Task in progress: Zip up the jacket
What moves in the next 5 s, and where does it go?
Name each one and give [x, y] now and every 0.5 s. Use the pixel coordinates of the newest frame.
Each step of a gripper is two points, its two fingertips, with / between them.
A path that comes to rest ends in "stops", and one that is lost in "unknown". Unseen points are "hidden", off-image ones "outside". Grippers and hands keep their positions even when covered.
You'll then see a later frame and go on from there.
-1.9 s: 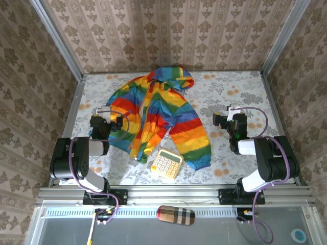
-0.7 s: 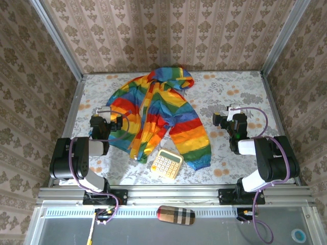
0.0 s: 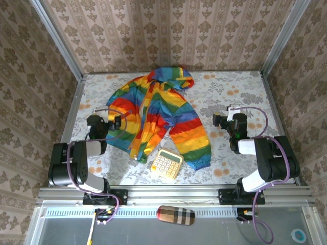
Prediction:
rainbow striped hooded jacket: [156, 117] [156, 117] [158, 116] [162, 111] [165, 108] stops
robot's left gripper: [99, 115]/[117, 115] [104, 108]/[114, 106] [123, 127]/[130, 124] [142, 124]/[146, 123] [142, 123]/[147, 122] [152, 132]/[158, 132] [154, 140]/[162, 141] [156, 141]/[157, 141] [153, 138]/[155, 138] [153, 140]/[158, 140] [157, 142]/[158, 142]
robot's right gripper: [217, 113]/[235, 113] [208, 99]/[223, 99] [166, 125]/[175, 123] [174, 113]/[179, 113] [180, 105]/[187, 105] [178, 121]/[184, 121] [171, 137]/[175, 136] [175, 139]/[176, 139] stops

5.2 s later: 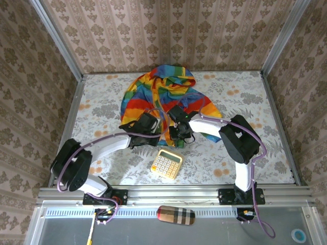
robot's left gripper: [156, 138]/[156, 138] [147, 135]/[147, 135] [150, 132]/[150, 132] [152, 132]/[152, 132] [150, 134]/[151, 134] [149, 133]/[151, 132] [151, 130]/[151, 130] stops
robot's right gripper: [175, 137]/[175, 137] [173, 136]/[180, 136] [161, 124]/[169, 126] [154, 127]/[160, 129] [154, 128]/[154, 128] [152, 126]/[152, 126] [151, 126]/[151, 126] [152, 127]/[152, 127] stops

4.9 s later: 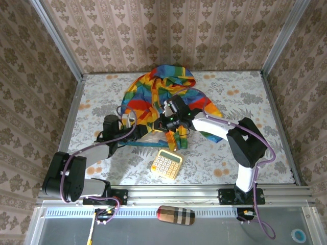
robot's left gripper: [151, 130]/[151, 129] [151, 130]/[152, 130] [153, 132]/[153, 132] [153, 132]/[153, 132] [150, 132]/[150, 132] [151, 134]/[151, 134] [151, 135]/[151, 135] [152, 135]/[152, 135] [153, 135]/[153, 135] [159, 136]/[159, 136] [159, 137]/[160, 137]
robot's right gripper: [153, 128]/[153, 128] [153, 129]/[153, 129] [154, 129]/[154, 129] [156, 127]/[162, 127] [170, 139]/[178, 139] [175, 141]/[176, 141] [176, 138]/[176, 138] [169, 124]/[169, 124] [163, 128]/[168, 128] [174, 134]/[178, 134] [177, 127]/[182, 127]

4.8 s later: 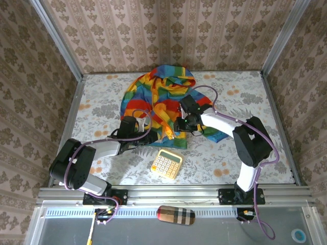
robot's left gripper: [159, 137]/[159, 137] [159, 137]/[159, 137] [159, 137]/[159, 137] [158, 135]/[158, 135] [151, 126]/[151, 126] [147, 120]/[147, 120] [148, 119]/[148, 119] [149, 120]/[149, 120] [147, 118]/[147, 118] stops
robot's right gripper: [176, 130]/[181, 130] [174, 131]/[179, 131] [172, 133]/[175, 133] [173, 133]/[173, 133] [169, 128]/[169, 128] [162, 122]/[162, 122] [160, 122]/[160, 122] [158, 120]/[158, 120] [156, 116]/[156, 116] stops

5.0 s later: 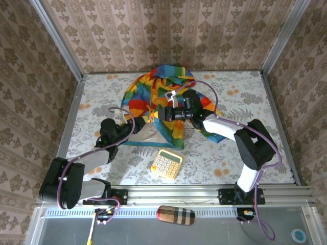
robot's left gripper: [147, 117]/[147, 117] [148, 118]/[148, 118] [149, 122]/[149, 122] [151, 130]/[151, 130] [153, 138]/[153, 138] stops
robot's right gripper: [155, 115]/[155, 115] [156, 115]/[156, 115] [157, 115]/[157, 115] [158, 122]/[158, 122] [160, 127]/[164, 127] [166, 131]/[172, 129] [156, 139]/[162, 135] [158, 140]/[160, 137] [160, 138]/[162, 137] [159, 141]/[160, 139] [160, 140]/[160, 140]

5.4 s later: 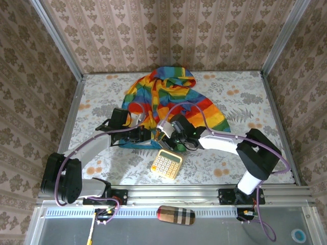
robot's left gripper: [153, 137]/[153, 137] [154, 138]/[154, 138] [154, 138]/[154, 138] [154, 137]/[154, 137] [154, 138]/[154, 138] [153, 139]/[157, 138] [154, 141]/[154, 141] [150, 140]/[150, 140] [146, 145]/[146, 145] [145, 146]/[145, 146] [143, 142]/[143, 142]
robot's right gripper: [160, 141]/[162, 139] [157, 140]/[159, 138] [159, 139]/[159, 139] [159, 139]/[159, 138] [158, 139]/[158, 139] [157, 139]/[157, 139] [158, 140]/[158, 140] [156, 134]/[156, 134] [157, 130]/[157, 130] [156, 122]/[156, 122] [156, 117]/[156, 117]

